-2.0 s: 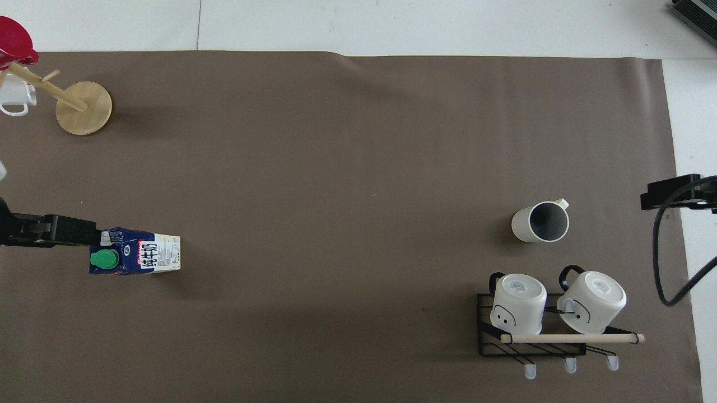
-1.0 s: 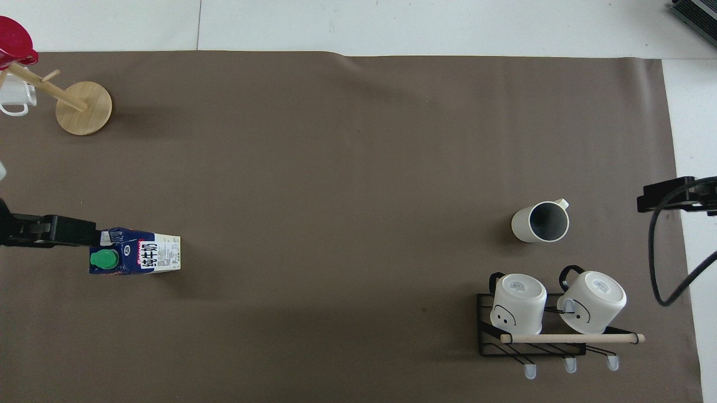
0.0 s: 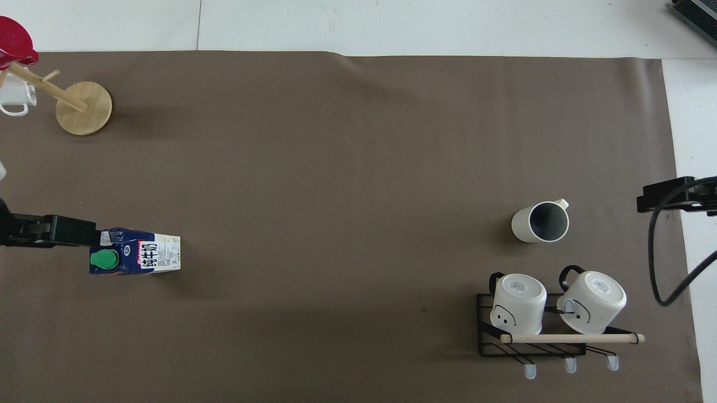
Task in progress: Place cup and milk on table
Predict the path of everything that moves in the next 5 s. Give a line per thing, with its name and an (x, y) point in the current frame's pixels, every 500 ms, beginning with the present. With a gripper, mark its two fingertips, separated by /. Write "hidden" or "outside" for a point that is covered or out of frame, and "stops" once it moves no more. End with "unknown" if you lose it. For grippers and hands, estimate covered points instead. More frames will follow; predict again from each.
robot's right gripper: (709, 206)/(644, 204) (708, 207)/(643, 204) outside/(659, 204) outside/(659, 204) outside/(659, 204) outside/(659, 204) outside/(659, 204) outside/(659, 204) outside/(660, 204) (672, 197)/(612, 196) (594, 193)/(545, 196)

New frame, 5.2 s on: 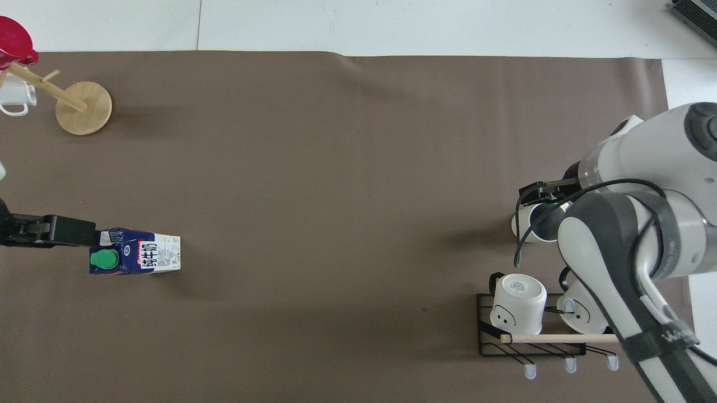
white cup with dark interior: (541, 222) (541, 222) (541, 222) (541, 222) (541, 222) (541, 215) (541, 205) (537, 191) (480, 203) (435, 218) (404, 231)
robot's left gripper: (90, 239)/(24, 241) (90, 239)/(24, 241) (90, 239)/(24, 241) (90, 239)/(24, 241) (91, 239)/(25, 241) (91, 239)/(25, 241) (91, 239)/(24, 241) (90, 239)/(24, 241) (91, 239)/(24, 241) (82, 238)/(16, 241) (71, 237)/(4, 242)
robot's right gripper: (574, 196)/(528, 200) (558, 204)/(515, 207) (551, 207)/(510, 209) (546, 211)/(505, 212) (534, 212)/(513, 213) (525, 212)/(523, 212) (527, 199)/(525, 199) (523, 184)/(521, 183) (466, 196)/(464, 196) (424, 208)/(422, 208) (385, 227)/(382, 226)

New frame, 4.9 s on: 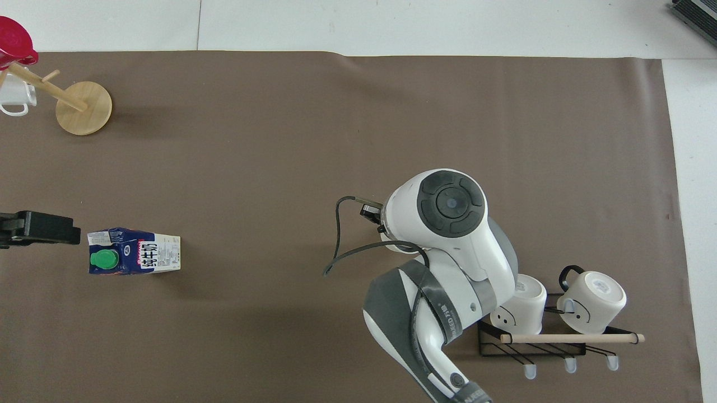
white cup with dark interior: (404, 231) hidden hidden hidden hidden (382, 232) stops
blue milk carton: (134, 252) (134, 252) (134, 252) (134, 252) (134, 252) (134, 252) (134, 252) (135, 252) (145, 245) (213, 234) (288, 228)
robot's left gripper: (70, 237)/(3, 242) (76, 237)/(9, 242) (95, 238)/(34, 240) (120, 245)/(65, 244) (128, 251)/(75, 247) (135, 252)/(85, 248) (136, 253)/(88, 250) (129, 252)/(100, 250) (132, 245)/(103, 246) (209, 231)/(180, 235) (290, 220)/(265, 225)
robot's right gripper: (391, 224)/(389, 223) (369, 231)/(367, 231) (369, 229)/(367, 228) (368, 228)/(365, 227) (381, 227)/(357, 218) (424, 207)/(379, 194) (495, 193)/(445, 185) (622, 200)/(566, 193) (700, 203)/(639, 197) outside/(658, 193) outside/(655, 192)

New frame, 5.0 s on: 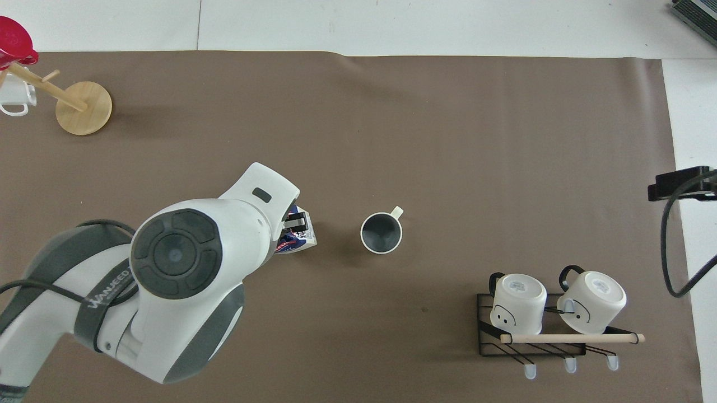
blue milk carton: (287, 228) (307, 227) stops
robot's left gripper: (287, 221)/(262, 226) (312, 217)/(287, 222) (317, 223)/(291, 225) (326, 225)/(279, 228) (295, 208)/(241, 219) (197, 202)/(133, 208) (142, 221)/(76, 220) (117, 221)/(52, 224) (96, 219)/(30, 225) (91, 220)/(25, 224) (86, 220)/(20, 223)
robot's right gripper: outside/(655, 192) outside/(655, 198) outside/(657, 199) outside/(668, 200) stops

